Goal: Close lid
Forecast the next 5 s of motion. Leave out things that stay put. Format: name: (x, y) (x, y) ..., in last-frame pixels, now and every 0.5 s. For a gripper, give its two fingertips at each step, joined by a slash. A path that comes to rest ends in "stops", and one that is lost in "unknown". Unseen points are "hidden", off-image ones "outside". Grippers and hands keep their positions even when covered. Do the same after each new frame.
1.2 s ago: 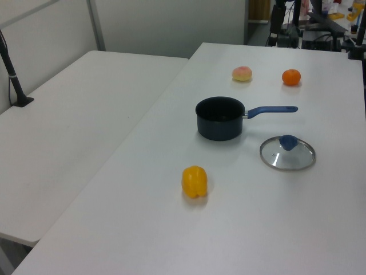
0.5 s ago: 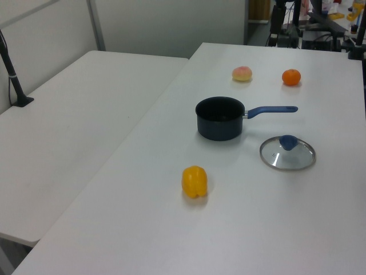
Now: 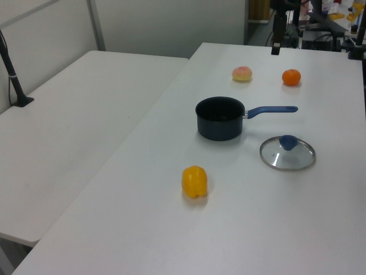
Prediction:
glass lid with blue knob: (288, 152) (288, 152) (288, 152) (288, 152) (288, 152) (288, 152) (287, 151) (294, 149) (296, 141) (284, 116) (261, 91)
gripper: (276, 44)/(275, 54) (283, 60)/(285, 71) (299, 79)/(302, 90) (304, 99)/(304, 112) (295, 119)/(294, 134) (289, 132)/(289, 147) (289, 139)/(289, 151) (295, 142)/(295, 152) (299, 135)/(301, 145) (287, 109)/(288, 118) (261, 80)/(257, 85)

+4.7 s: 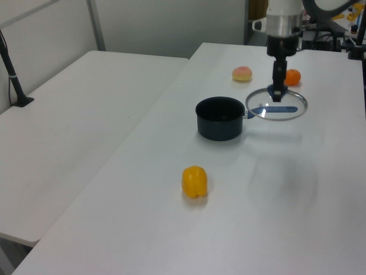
glass lid with blue knob: (276, 104) (252, 85) (235, 94) (228, 103) (223, 107) stops
gripper: (277, 94)/(276, 101) (254, 77)/(250, 82) (238, 86)/(233, 92) (230, 96)/(225, 101) (225, 101)/(219, 106) (224, 101)/(217, 107) (224, 101)/(216, 107) (224, 97)/(214, 104) (229, 76)/(219, 83) (258, 52)/(247, 58) (285, 38)/(276, 46)

